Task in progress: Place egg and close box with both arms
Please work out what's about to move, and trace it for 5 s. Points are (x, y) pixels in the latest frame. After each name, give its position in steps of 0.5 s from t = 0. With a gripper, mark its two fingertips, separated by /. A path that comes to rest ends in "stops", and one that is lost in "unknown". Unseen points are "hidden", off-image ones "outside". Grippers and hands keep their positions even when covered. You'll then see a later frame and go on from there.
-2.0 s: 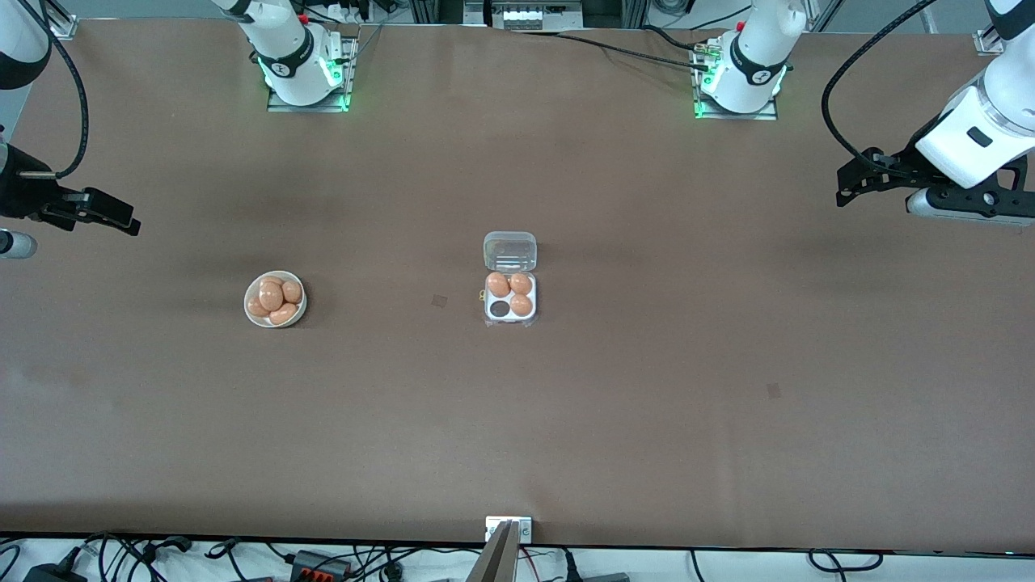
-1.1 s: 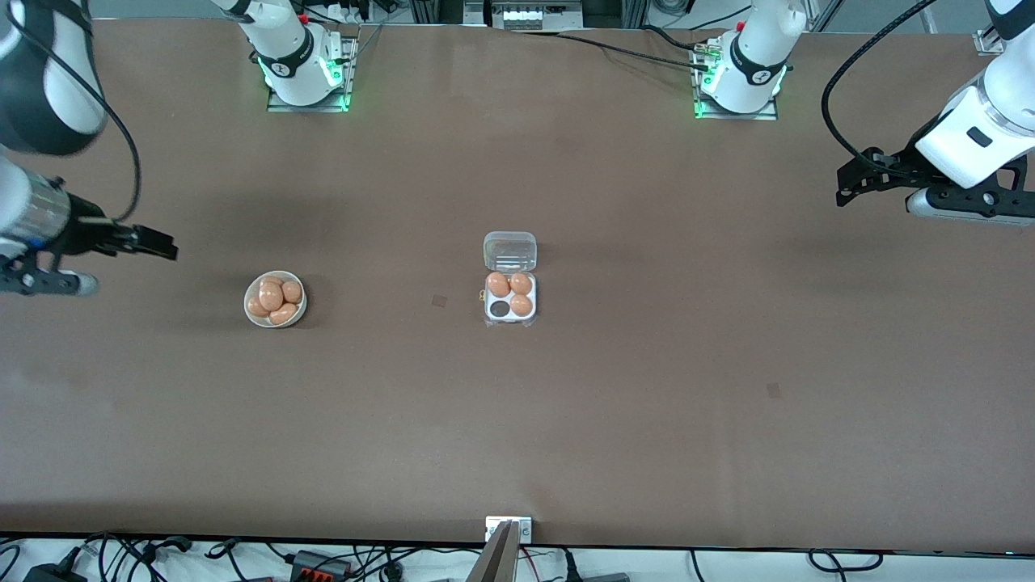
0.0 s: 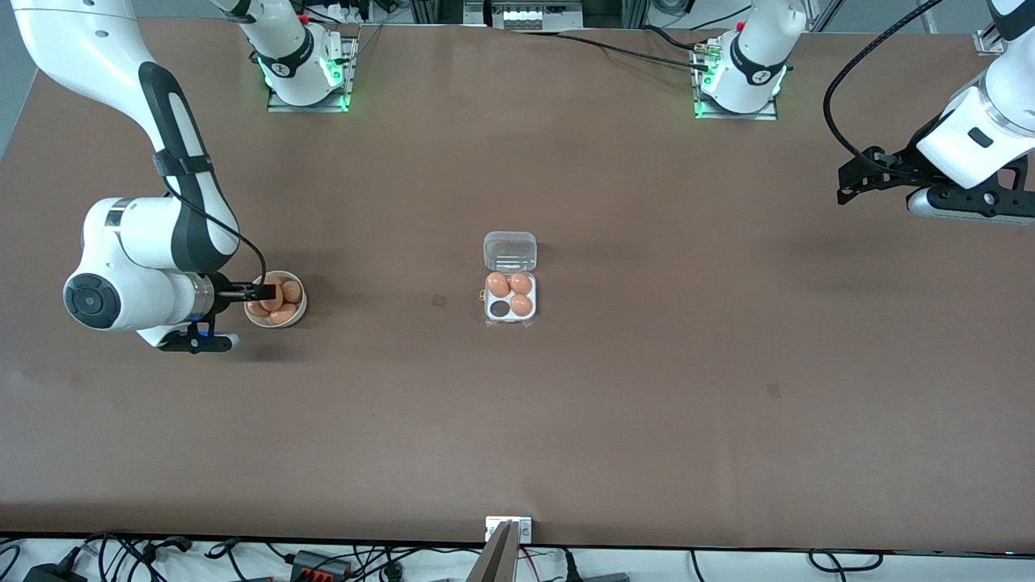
brown egg: (270, 296) (270, 296) (270, 296) (270, 296) (273, 300) (287, 316) (358, 334) (432, 329) (475, 312) (495, 307) (499, 307)
robot's right gripper: (227, 289)/(270, 290) (241, 289)/(281, 290) (253, 290)/(283, 290) (256, 291)/(281, 291) (257, 294)/(278, 294) (274, 310)/(293, 304) (347, 339)/(360, 321) (424, 339)/(431, 316) (475, 321)/(478, 298) (487, 317)/(489, 295) (493, 318)/(495, 296)

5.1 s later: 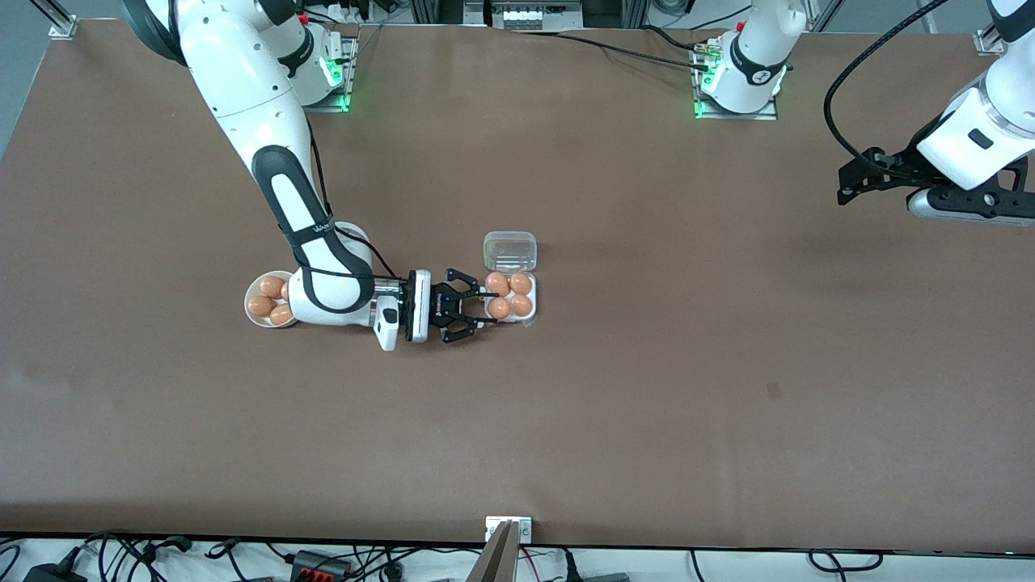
robot's left gripper: (841, 199)/(905, 205) (841, 199)/(905, 205) (841, 199)/(905, 205) (841, 199)/(905, 205) (841, 199)/(905, 204) (828, 159)/(890, 166) (816, 159)/(850, 166) (735, 157)/(741, 158) (597, 159)/(601, 160) (540, 173)/(542, 173) (518, 201)/(519, 201)
robot's right gripper: (496, 318)/(497, 296) (498, 318)/(499, 297) (498, 318)/(499, 297) (497, 318)/(499, 296) (490, 336)/(494, 292) (462, 359)/(470, 313) (407, 352)/(428, 310) (324, 332)/(354, 310) (284, 318)/(319, 318) (234, 300)/(279, 306) (110, 279)/(165, 292)

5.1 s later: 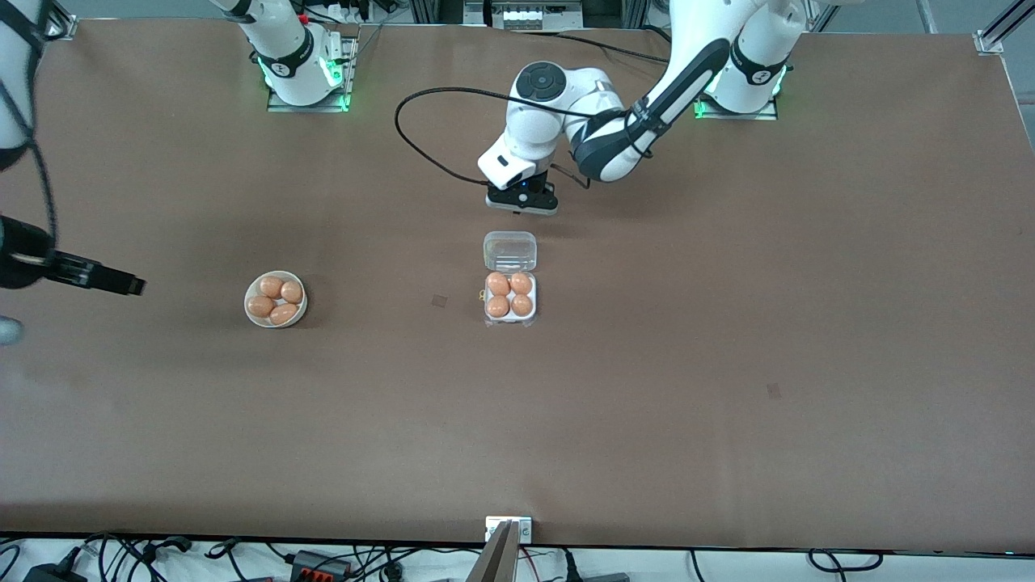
robot's left gripper: (516, 208)/(517, 208) (514, 253)/(515, 253) (516, 280)/(517, 280) (513, 294)/(514, 294) (510, 302)/(511, 302) (520, 295)/(521, 295) (552, 266)/(554, 266) (644, 273)/(647, 273) (706, 262)/(728, 269) (805, 263)/(866, 279) (835, 224)/(900, 236)
robot's right gripper: (87, 272)/(142, 287) (57, 264)/(116, 274) (77, 245)/(135, 251) (83, 229)/(141, 234) (82, 235)/(141, 237) (88, 228)/(146, 230) (81, 220)/(141, 221) (76, 211)/(136, 213) stops

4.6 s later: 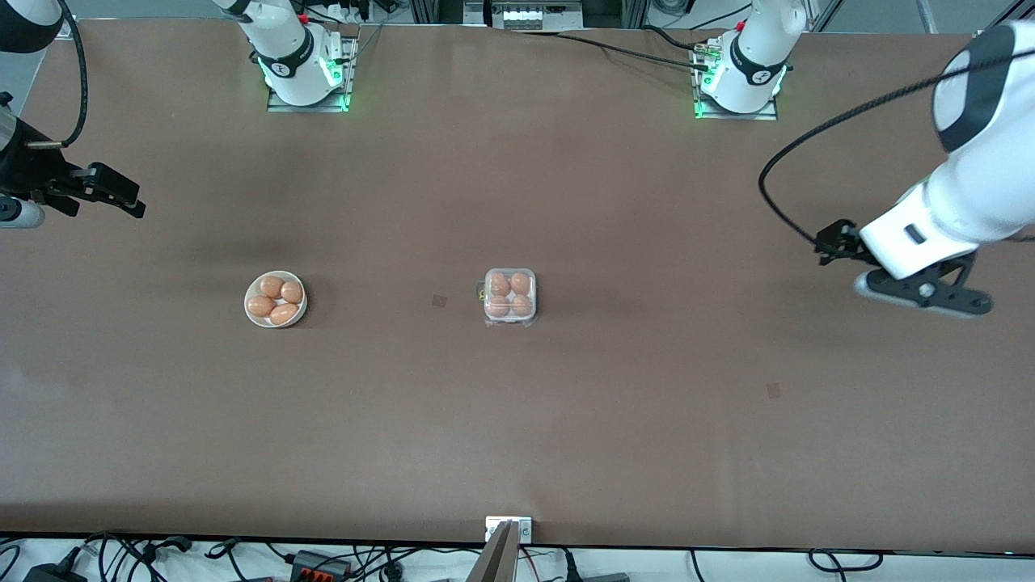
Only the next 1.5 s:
robot's left gripper: (825, 259)/(890, 273) (840, 216)/(906, 227) (847, 190)/(914, 201) (835, 188)/(902, 201)

